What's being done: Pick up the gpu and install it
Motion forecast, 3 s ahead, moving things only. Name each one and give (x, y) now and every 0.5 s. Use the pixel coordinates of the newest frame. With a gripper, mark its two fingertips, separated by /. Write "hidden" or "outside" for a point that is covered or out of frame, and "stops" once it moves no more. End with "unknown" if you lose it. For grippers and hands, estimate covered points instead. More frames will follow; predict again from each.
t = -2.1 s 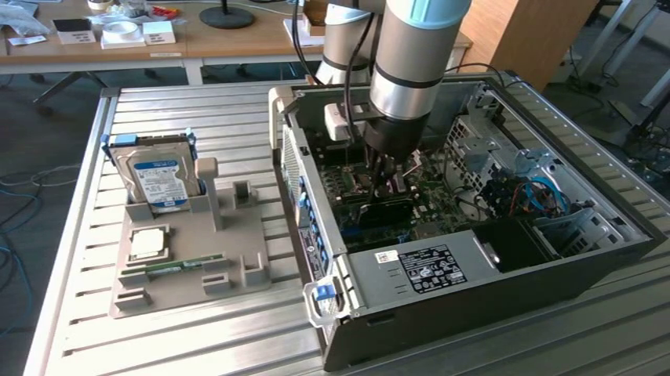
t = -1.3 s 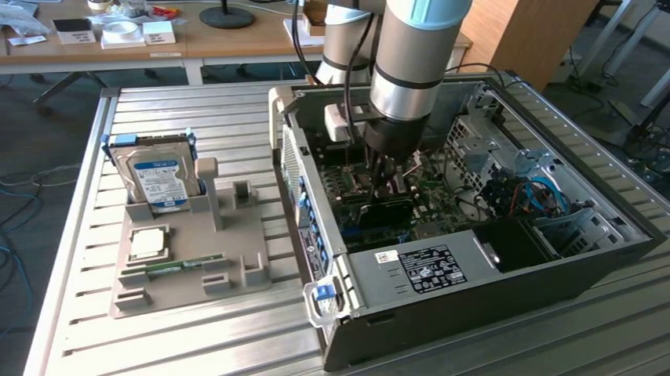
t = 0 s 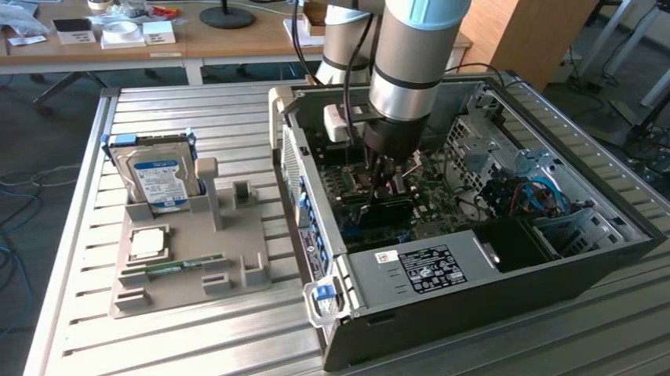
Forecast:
gripper: (374, 200)/(374, 200) (374, 200)/(374, 200) (375, 197)/(375, 197) (376, 192)/(376, 192) (378, 185)/(378, 186) (380, 180)/(380, 180) (380, 179)/(380, 179)

